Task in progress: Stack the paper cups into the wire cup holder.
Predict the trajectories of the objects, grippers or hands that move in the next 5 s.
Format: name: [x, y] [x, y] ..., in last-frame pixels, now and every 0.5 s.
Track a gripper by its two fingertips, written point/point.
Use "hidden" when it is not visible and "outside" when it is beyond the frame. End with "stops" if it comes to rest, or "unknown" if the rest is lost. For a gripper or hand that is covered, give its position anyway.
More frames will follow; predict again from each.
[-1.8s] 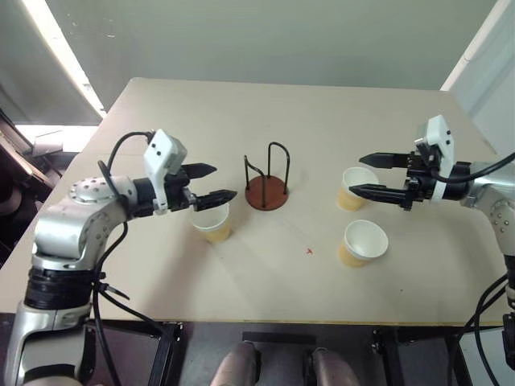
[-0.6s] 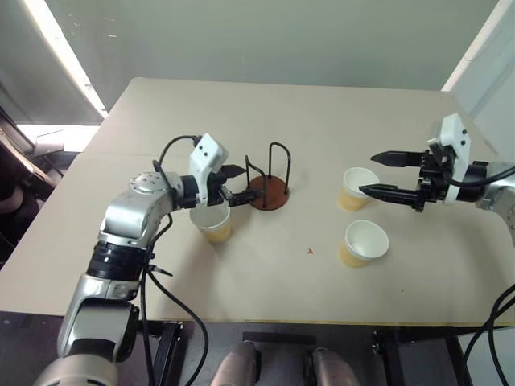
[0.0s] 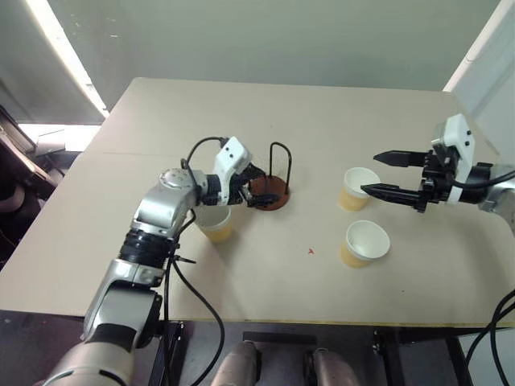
wire cup holder with wooden base: [267, 181] [267, 184] [279, 206] [291, 228] [298, 236] stops
yellow paper cup: [358, 189] [358, 189] [358, 189] [358, 189] [358, 189] [358, 189] [358, 189] [358, 189] [362, 183] [350, 168] [313, 174]
left gripper: [265, 173]/[281, 198] [275, 187]/[278, 191] [283, 209]/[285, 212] [291, 230]/[292, 234] [295, 241]/[294, 249] [288, 227]/[281, 252] [266, 194]/[261, 230] [245, 171]/[245, 208] [235, 168]/[239, 202] [227, 166]/[234, 197] [229, 168]/[237, 199]
right gripper: [373, 158]/[360, 187] [375, 158]/[361, 187] [380, 162]/[369, 195] [385, 166]/[376, 204] [386, 166]/[378, 205] [383, 164]/[375, 204] [373, 166]/[367, 202] [360, 173]/[357, 202] [358, 178]/[357, 197] [351, 172]/[345, 184] [317, 180]/[311, 195]

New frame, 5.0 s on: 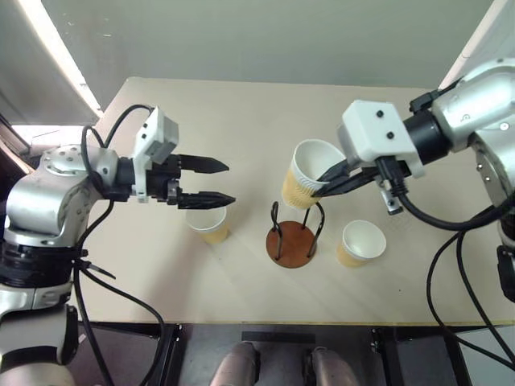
yellow paper cup: [313, 174] [303, 208] [298, 229] stops
yellow paper cup: [211, 220] [211, 220] [211, 220] [211, 220] [212, 220] [216, 220] [231, 211] [279, 172] [299, 179] [300, 202] [301, 213]
left gripper: [229, 168]/[237, 199] [230, 169]/[237, 200] [223, 179]/[227, 212] [206, 201]/[207, 236] [205, 214]/[203, 246] [215, 224]/[216, 240] [233, 218]/[235, 226] [279, 176]/[281, 188] [296, 184]/[299, 196] [296, 207]/[297, 219] [301, 215]/[297, 228]
right gripper: [317, 180]/[311, 195] [304, 189]/[311, 218] [307, 172]/[316, 209] [324, 144]/[327, 181] [331, 153]/[337, 194] [341, 159]/[348, 202] [350, 168]/[359, 213] [359, 183]/[369, 226] [378, 182]/[385, 224] [393, 172]/[397, 215] [397, 167]/[398, 210]

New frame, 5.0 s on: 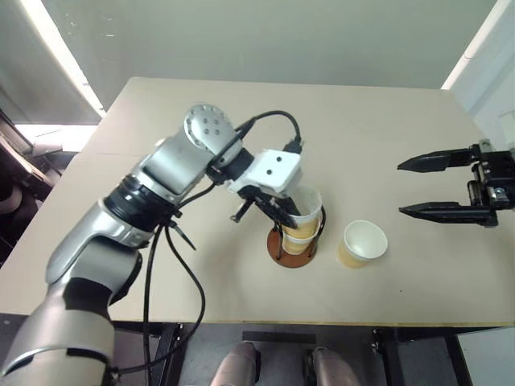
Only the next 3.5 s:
yellow paper cup: [301, 213] [299, 224] stops
yellow paper cup: [363, 243] [363, 243] [363, 243] [362, 242] [377, 211] [350, 184] [312, 182] [309, 195]
left gripper: [301, 215]/[297, 228] [320, 179]/[302, 224] [264, 174]/[254, 217] [233, 174]/[228, 216] [224, 175]/[220, 215] [223, 176]/[218, 216] [224, 178]/[220, 218] [226, 179]/[220, 219]
right gripper: [397, 167]/[398, 210] [394, 179]/[396, 220] [370, 222]/[374, 259] [358, 246]/[360, 266] [376, 219]/[373, 228] [353, 192]/[349, 202] [316, 190]/[313, 201] [315, 203]/[312, 214]

